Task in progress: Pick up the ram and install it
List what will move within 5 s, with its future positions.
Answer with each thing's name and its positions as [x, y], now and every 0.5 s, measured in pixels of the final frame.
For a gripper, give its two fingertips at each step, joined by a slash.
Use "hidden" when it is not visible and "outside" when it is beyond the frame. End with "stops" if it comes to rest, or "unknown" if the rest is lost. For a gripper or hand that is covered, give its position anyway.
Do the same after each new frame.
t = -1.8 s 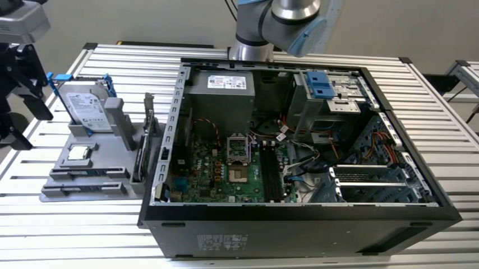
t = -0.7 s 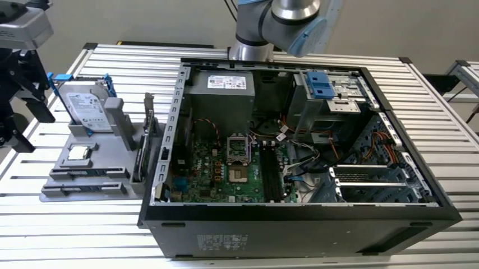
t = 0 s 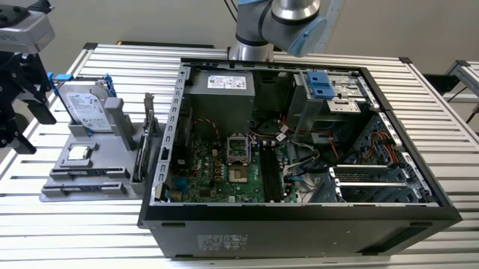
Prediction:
gripper: [17, 158]/[49, 112] [18, 159]/[50, 114] [19, 160]/[51, 115] [21, 162]/[52, 116] [22, 162]/[53, 117] [25, 161]/[54, 117] [28, 160]/[55, 116] [30, 160]/[55, 117] [31, 161]/[56, 118] stops

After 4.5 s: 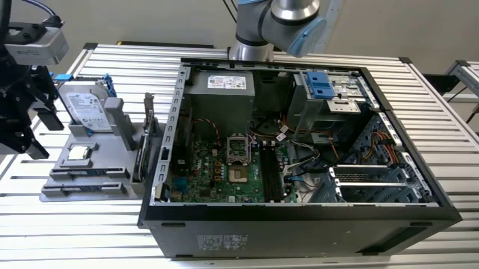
gripper: [33, 163]/[57, 119] [33, 164]/[57, 120] [34, 164]/[58, 120] [35, 165]/[58, 121] [36, 167]/[60, 123] [38, 168]/[61, 124] [39, 169]/[61, 126] [40, 170]/[62, 127] stops

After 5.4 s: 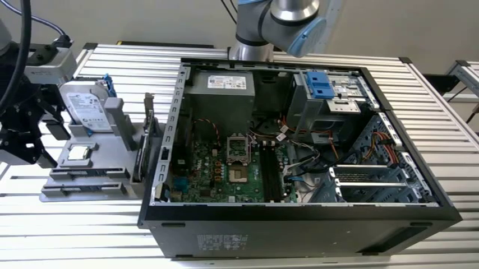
gripper: [42, 172]/[64, 129] [43, 173]/[65, 130] [44, 174]/[66, 131] [45, 175]/[66, 133] [47, 177]/[67, 134] [48, 178]/[68, 135] [49, 179]/[69, 137] [51, 181]/[70, 138] [52, 182]/[71, 140] stops

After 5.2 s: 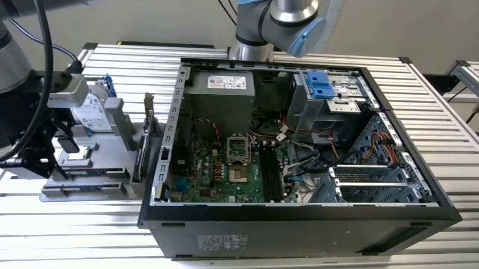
gripper: [55, 185]/[73, 143] [56, 186]/[74, 144] [57, 187]/[76, 145] [59, 189]/[77, 147] [60, 191]/[78, 149] [61, 193]/[78, 152] [62, 196]/[79, 154] [63, 198]/[80, 156] [63, 200]/[80, 158] [65, 202]/[81, 160] [66, 203]/[82, 161]

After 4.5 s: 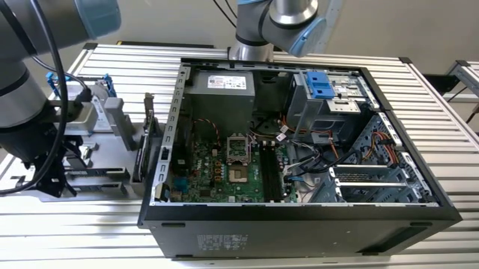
gripper: [65, 202]/[81, 160] [66, 203]/[82, 161] [67, 204]/[83, 163] [68, 206]/[84, 164] [70, 207]/[85, 166] [71, 208]/[86, 167] [72, 209]/[87, 168] stops

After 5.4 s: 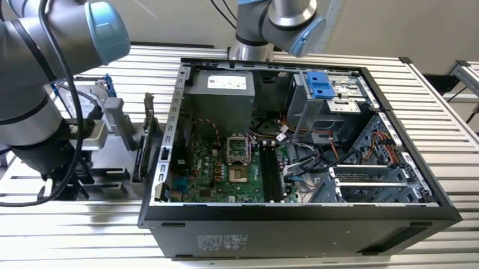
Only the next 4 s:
gripper: [76, 210]/[90, 170] [77, 209]/[91, 169] [77, 208]/[91, 169] [77, 208]/[91, 169] [77, 208]/[91, 169] [81, 202]/[89, 177] [87, 191]/[87, 191] stops

